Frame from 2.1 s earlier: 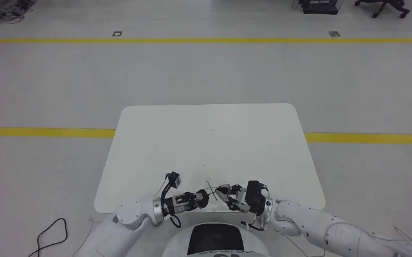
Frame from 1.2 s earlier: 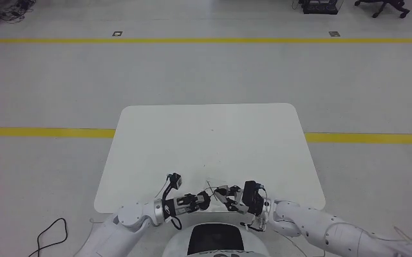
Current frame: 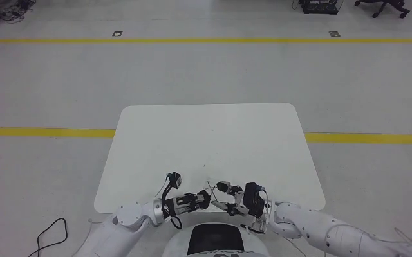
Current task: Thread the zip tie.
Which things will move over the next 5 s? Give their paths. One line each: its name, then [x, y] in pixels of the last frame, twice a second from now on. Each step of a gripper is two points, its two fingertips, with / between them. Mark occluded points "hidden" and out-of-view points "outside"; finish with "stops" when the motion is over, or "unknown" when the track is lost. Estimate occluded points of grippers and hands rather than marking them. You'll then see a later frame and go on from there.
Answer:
black zip tie: [211, 193] [206, 190] [194, 185] [187, 182] [188, 182] [192, 181] [198, 179] [203, 176] [209, 171] [212, 168] [213, 166]
robot's left gripper: [209, 197]/[209, 197] [205, 193]/[205, 193] [189, 186]/[189, 186] [187, 187]/[187, 187] [189, 187]/[189, 187] [189, 187]/[189, 187] [198, 189]/[198, 188] [201, 183]/[201, 183] [208, 175]/[208, 174] [213, 172]/[212, 172] [213, 169]/[213, 169]
robot's right gripper: [212, 203]/[217, 185] [219, 216]/[229, 178] [219, 205]/[231, 170] [213, 198]/[226, 178] [237, 176]/[236, 182] [233, 177]/[233, 183] [242, 172]/[234, 189] [235, 170]/[228, 189] [237, 162]/[224, 184] [237, 159]/[221, 182] [235, 158]/[217, 182]

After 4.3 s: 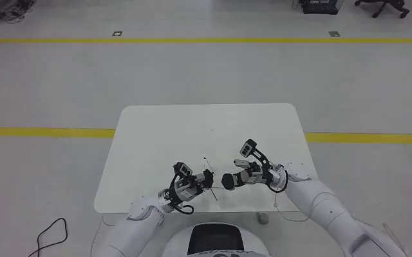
robot's right gripper: [236, 161]/[222, 184] [238, 157]/[219, 182] [226, 163]/[216, 177] [220, 168]/[217, 172] [218, 170]/[218, 170] [218, 171]/[218, 171] stops

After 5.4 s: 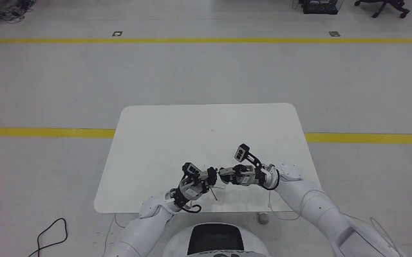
black zip tie: [217, 171] [217, 171] [217, 172] [217, 172] [217, 172] [217, 172] [217, 173] [218, 176] [214, 175] [206, 174] [198, 175]
robot's left gripper: [216, 171]/[216, 171] [216, 171]/[216, 171] [216, 171]/[216, 171] [216, 171]/[216, 171] [216, 171]/[216, 171] [216, 171]/[216, 171] [216, 171]/[216, 171] [216, 171]/[216, 171] [214, 169]/[214, 169] [199, 166]/[199, 166] [193, 169]/[193, 169]
robot's right gripper: [218, 173]/[218, 173] [218, 173]/[218, 174] [217, 174]/[217, 174] [217, 174]/[217, 174] [217, 175]/[217, 175] [217, 175]/[217, 175] [217, 175]/[217, 176] [226, 160]/[222, 176] [234, 152]/[226, 175] [247, 145]/[235, 168] [247, 146]/[236, 169]

